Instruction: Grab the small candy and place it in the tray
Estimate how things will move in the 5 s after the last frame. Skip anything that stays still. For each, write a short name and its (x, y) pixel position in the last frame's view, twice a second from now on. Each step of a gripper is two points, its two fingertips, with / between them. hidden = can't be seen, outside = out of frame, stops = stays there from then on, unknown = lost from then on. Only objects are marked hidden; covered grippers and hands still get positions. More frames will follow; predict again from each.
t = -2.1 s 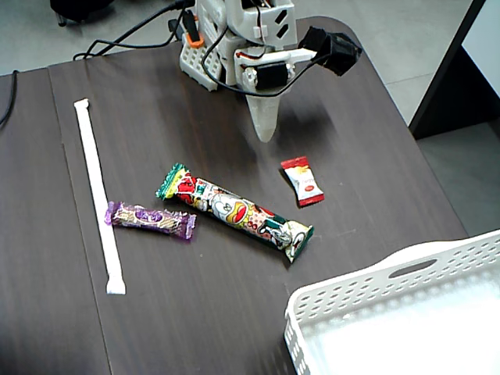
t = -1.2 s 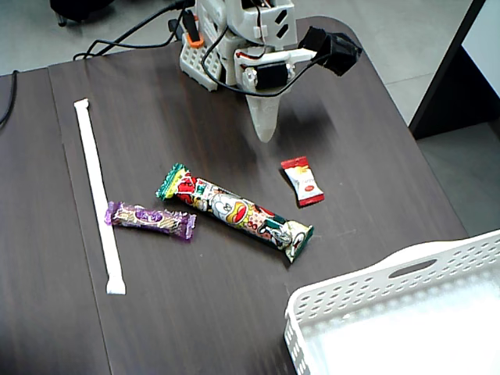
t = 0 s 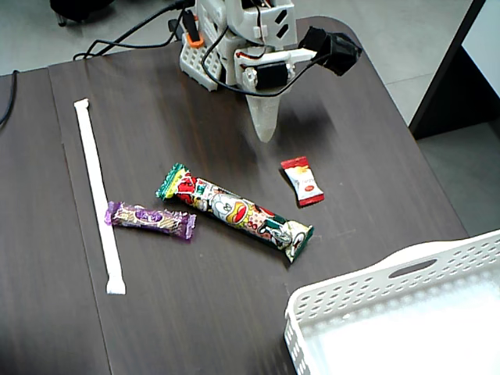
white robot gripper: (266, 141)/(264, 138) (266, 141)/(264, 138) (270, 139)/(263, 130) (274, 136)/(262, 123) (278, 134)/(262, 116) (284, 147)/(288, 136) (291, 169)/(305, 157) (290, 186)/(310, 169) (284, 194)/(311, 173) (278, 203)/(312, 177) (282, 198)/(310, 178)

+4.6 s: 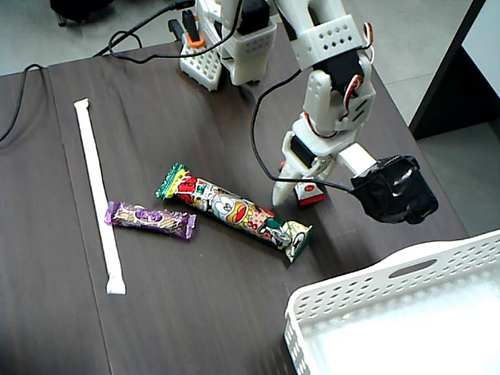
small red and white candy packet: (302, 181) (302, 181) (301, 181) (304, 180) (319, 181) (385, 196) (437, 235) (464, 285) (460, 317) (445, 342) (445, 342)
white robot gripper: (277, 205)/(312, 178) (284, 196)/(310, 178) (291, 188)/(309, 178) (293, 187)/(311, 176) (310, 189)/(325, 178) (384, 208)/(386, 197) (443, 247)/(434, 237) (472, 293)/(460, 284) (492, 297)/(470, 287) (483, 277)/(466, 267) (419, 216)/(413, 210)

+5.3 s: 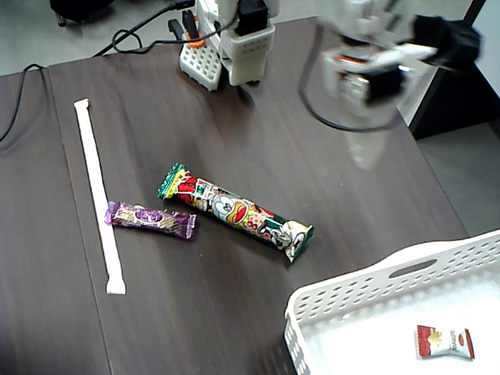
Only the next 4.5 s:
white robot gripper: (366, 169)/(363, 164) (288, 142)/(286, 138) (271, 129)/(268, 125) (265, 136)/(264, 133) (264, 139)/(262, 135) (262, 143)/(261, 139) stops

